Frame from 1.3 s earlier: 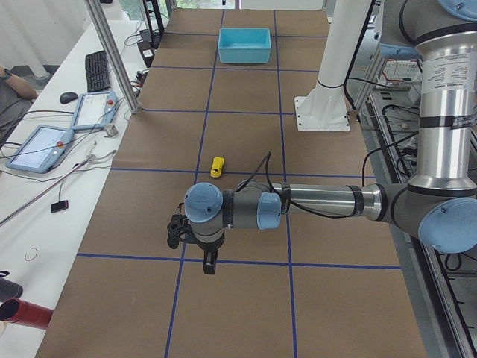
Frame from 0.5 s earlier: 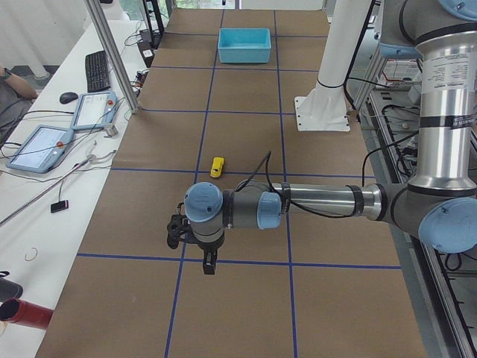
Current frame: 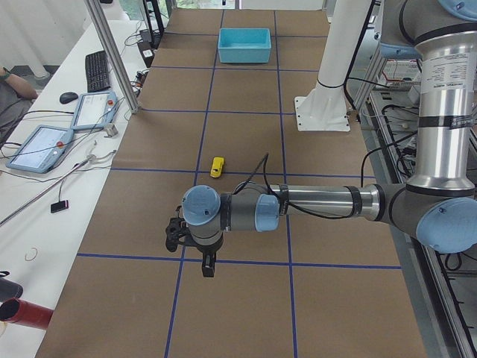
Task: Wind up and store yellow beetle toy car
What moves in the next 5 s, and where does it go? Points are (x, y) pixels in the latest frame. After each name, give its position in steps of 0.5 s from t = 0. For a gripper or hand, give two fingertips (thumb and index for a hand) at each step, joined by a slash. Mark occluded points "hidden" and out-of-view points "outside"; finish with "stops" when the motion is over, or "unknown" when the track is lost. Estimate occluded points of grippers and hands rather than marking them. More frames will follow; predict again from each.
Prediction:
human hand: outside outside outside (1, 57)/(1, 49) (1, 52)/(3, 46) (1, 47)/(4, 39) (1, 42)/(4, 33) outside outside outside outside
robot's left gripper: (211, 270)/(214, 242) (210, 270)/(213, 241) (208, 267)/(211, 239) (203, 265)/(207, 237) (197, 237)/(205, 213) (202, 199)/(212, 179) (212, 166)/(226, 150) (221, 147)/(238, 138) (218, 149)/(237, 144) (213, 154)/(232, 151) (209, 157)/(229, 157)

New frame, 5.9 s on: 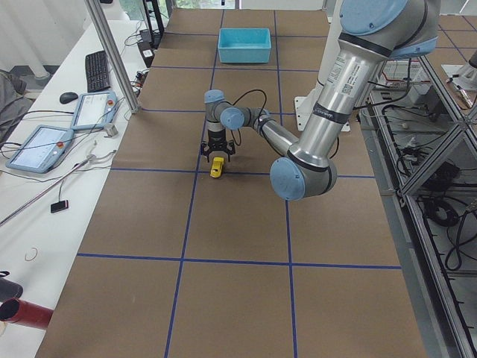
yellow beetle toy car: (217, 167) (217, 167) (217, 167) (217, 167) (214, 166) (211, 164) (208, 162) (208, 163) (210, 166) (211, 168) (211, 170)
robot's left gripper: (210, 163)/(228, 162) (212, 164)/(230, 164) (211, 165)/(228, 165) (211, 166)/(227, 166) (214, 166)/(222, 166) (211, 165)/(211, 165) (208, 160)/(208, 160) (209, 162)/(209, 162) (210, 163)/(210, 163) (212, 165)/(212, 165) (212, 167)/(212, 167)

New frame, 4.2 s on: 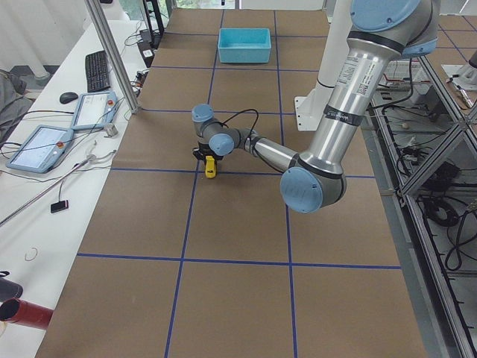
yellow beetle toy car: (210, 167) (211, 169) (212, 171) (211, 175) (210, 181) (209, 188) (209, 195) (208, 202) hidden hidden (219, 114)
robot's left gripper: (211, 164)/(211, 164) (212, 165)/(212, 165) (213, 168)/(213, 168) (214, 174)/(214, 174) (211, 178)/(211, 178) (211, 185)/(211, 185) (209, 193)/(209, 193) (210, 199)/(210, 199) (202, 201)/(219, 202) (199, 200)/(220, 201) (199, 199)/(219, 200)

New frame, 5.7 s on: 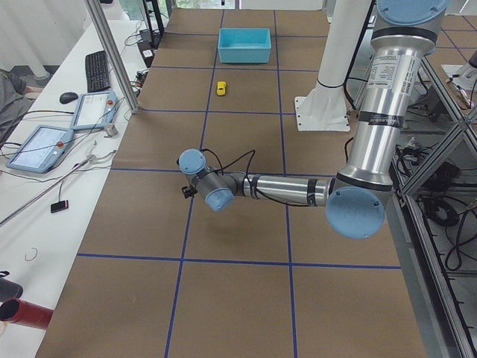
robot's left gripper: (194, 196)/(212, 186) (186, 208)/(200, 190) (179, 222)/(187, 199) (182, 233)/(187, 209) (197, 254)/(199, 227) (205, 262)/(204, 235) (204, 266)/(203, 239) (203, 265)/(202, 238) (205, 267)/(204, 240) stops
robot's right gripper: (223, 7)/outside (223, 7)/(218, 0) (219, 12)/(213, 4) (212, 20)/(204, 12) (214, 38)/(203, 31) (223, 53)/(211, 48) (232, 67)/(218, 62) (234, 75)/(220, 70) (231, 82)/(217, 78) (230, 84)/(217, 80) (227, 85)/(213, 81)

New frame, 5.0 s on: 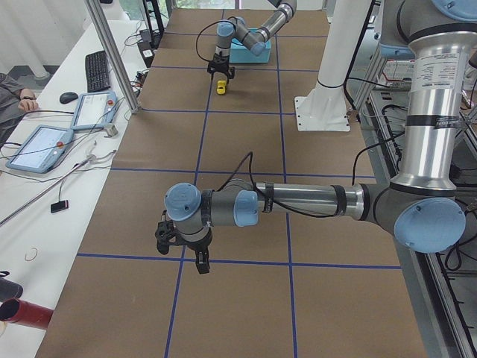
yellow beetle toy car: (221, 88) (221, 88) (220, 86) (221, 75) (234, 53) (245, 34) (245, 39) (246, 44) stops
robot's right gripper: (227, 85)/(213, 81) (225, 88)/(212, 85) (225, 90)/(215, 88) (225, 80)/(218, 78) (240, 51)/(232, 50) (249, 39)/(242, 38) (248, 44)/(241, 43) (248, 46)/(241, 45) (251, 46)/(238, 45) (248, 34)/(235, 32) (247, 11)/(238, 7)

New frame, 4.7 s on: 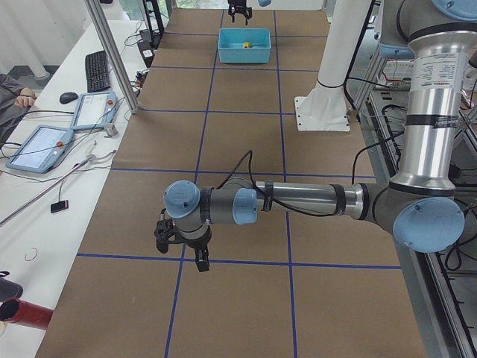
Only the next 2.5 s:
human hand: (16, 103)/(20, 107) outside outside outside outside (46, 99)/(55, 98)
robot's right gripper: (246, 23)/(234, 20) (249, 6)/(244, 1) (247, 2)/outside stops

